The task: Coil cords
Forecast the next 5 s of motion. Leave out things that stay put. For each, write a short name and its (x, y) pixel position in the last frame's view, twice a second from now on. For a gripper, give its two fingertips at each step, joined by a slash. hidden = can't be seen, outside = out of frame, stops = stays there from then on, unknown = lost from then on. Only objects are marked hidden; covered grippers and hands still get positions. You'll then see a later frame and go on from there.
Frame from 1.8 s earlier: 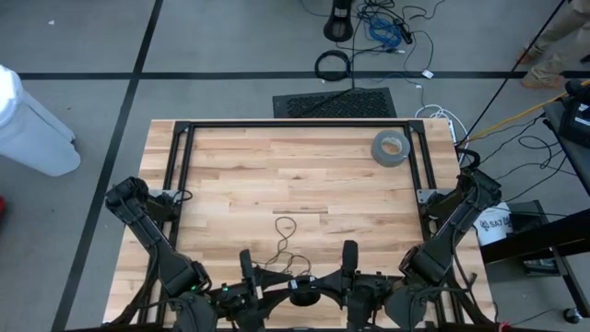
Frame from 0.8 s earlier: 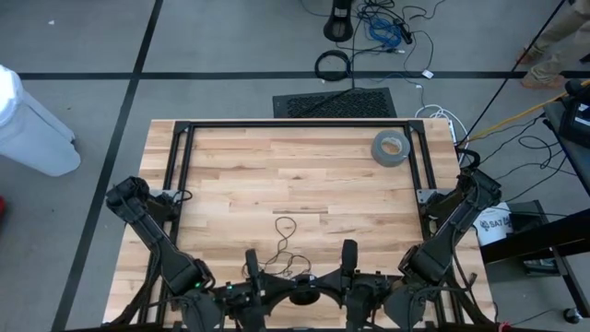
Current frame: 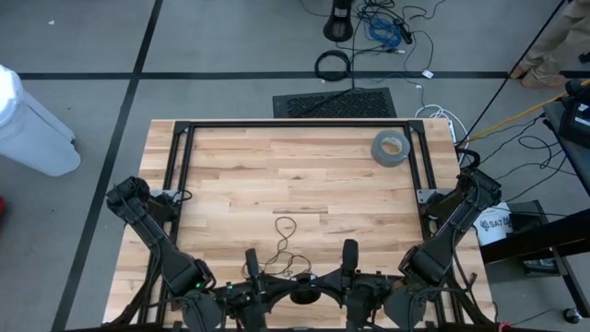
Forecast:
black cord spool: (304, 289) (294, 274) (286, 261) (284, 255) stops
robot's left gripper: (299, 283)/(299, 284) (289, 276)/(289, 276) (276, 259)/(276, 259) (272, 252)/(273, 252) stops
robot's right gripper: (310, 283)/(310, 283) (329, 267)/(331, 260) (325, 253)/(329, 247) (306, 258)/(308, 251) (303, 271)/(304, 263) (301, 274)/(303, 266) (305, 270)/(307, 263) (300, 274)/(302, 264) (303, 270)/(306, 259) (301, 265)/(304, 256) (300, 264)/(301, 262)

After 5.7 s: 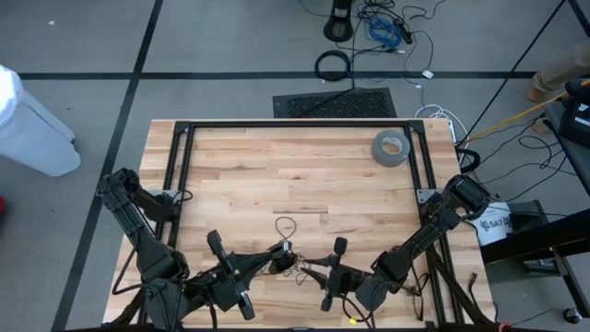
black cord spool: (282, 256) (286, 256) (290, 256) (293, 257) (294, 262) (294, 268) (294, 271) (294, 274) (293, 273) (289, 261) (285, 248)
thin black cord: (284, 256) (283, 257) (282, 257) (281, 258) (281, 263) (281, 268) stops
robot's left gripper: (271, 254)/(271, 254) (271, 254)/(271, 254) (281, 249)/(281, 249) (282, 251)/(282, 251) (284, 258)/(284, 258) (286, 263)/(286, 263) (282, 280)/(282, 280) (283, 274)/(283, 274) (286, 269)/(286, 269) (283, 266)/(283, 266) (275, 244)/(275, 244)
robot's right gripper: (301, 267)/(303, 261) (302, 265)/(302, 265) (289, 266)/(289, 266) (268, 287)/(268, 287) (277, 301)/(277, 301) (276, 295)/(276, 295) (274, 282)/(274, 282) (283, 285)/(283, 285) (276, 290)/(276, 290) (306, 288)/(306, 284) (311, 255)/(313, 249)

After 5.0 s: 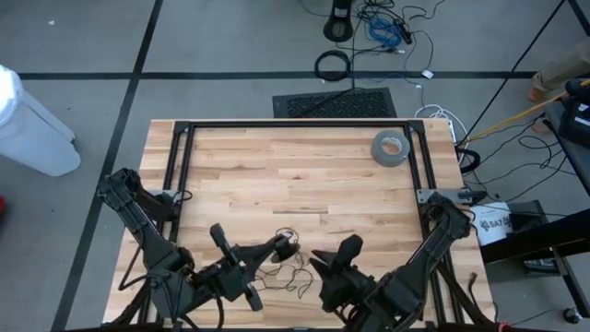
robot's right gripper: (311, 255)/(313, 249) (334, 231)/(334, 224) (362, 255)/(363, 248) (325, 264)/(325, 256) (306, 264)/(306, 251) (306, 270)/(304, 256) (291, 274)/(290, 260) (292, 276)/(291, 265) (299, 271)/(299, 271) (299, 276)/(300, 268) (307, 278)/(307, 270)

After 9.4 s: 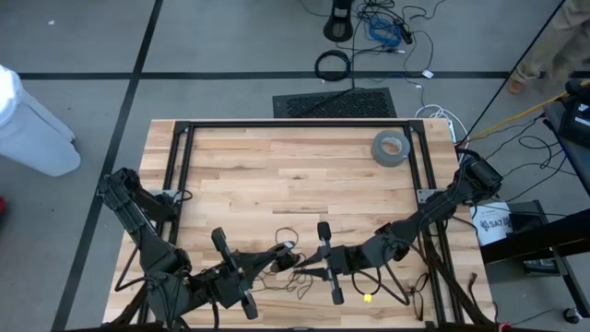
black cord spool: (285, 257) (285, 257) (285, 257) (285, 257) (285, 257) (287, 266) (303, 255) (322, 239) (319, 244) (316, 232) (305, 222)
robot's left gripper: (276, 253)/(276, 253) (276, 253)/(276, 253) (276, 253)/(276, 253) (276, 253)/(276, 253) (276, 253)/(276, 254) (277, 257)/(277, 257) (303, 248)/(303, 249) (315, 233)/(315, 233) (312, 238)/(313, 238) (308, 230)/(309, 230) (298, 218)/(299, 218)
robot's right gripper: (294, 271)/(293, 268) (296, 279)/(294, 267) (296, 276)/(295, 270) (300, 280)/(298, 272) (299, 279)/(298, 273) (299, 257)/(299, 257) (298, 242)/(298, 242) (300, 236)/(300, 236) (302, 239)/(302, 239) (304, 244)/(304, 244) (305, 243)/(305, 243)

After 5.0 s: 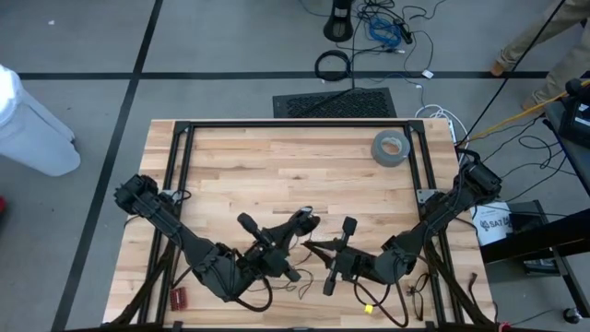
black cord spool: (305, 222) (307, 224) (298, 241) (292, 269) (291, 266) (291, 267) (290, 272) (287, 277) hidden hidden hidden
robot's left gripper: (298, 218)/(299, 218) (300, 222)/(300, 222) (295, 245)/(295, 245) (289, 271)/(289, 271) (288, 270)/(288, 270) (287, 272)/(287, 272) (287, 277)/(287, 277) (284, 282)/(284, 282) (288, 298)/(288, 298) outside outside
robot's right gripper: (305, 243)/(305, 243) (304, 242)/(304, 242) (309, 253)/(310, 250) (316, 271)/(315, 267) (314, 288)/(312, 281) (309, 283)/(307, 271) (303, 283)/(301, 269) (301, 283)/(299, 272) (299, 276)/(299, 276) (298, 274)/(298, 274) (298, 270)/(298, 270)

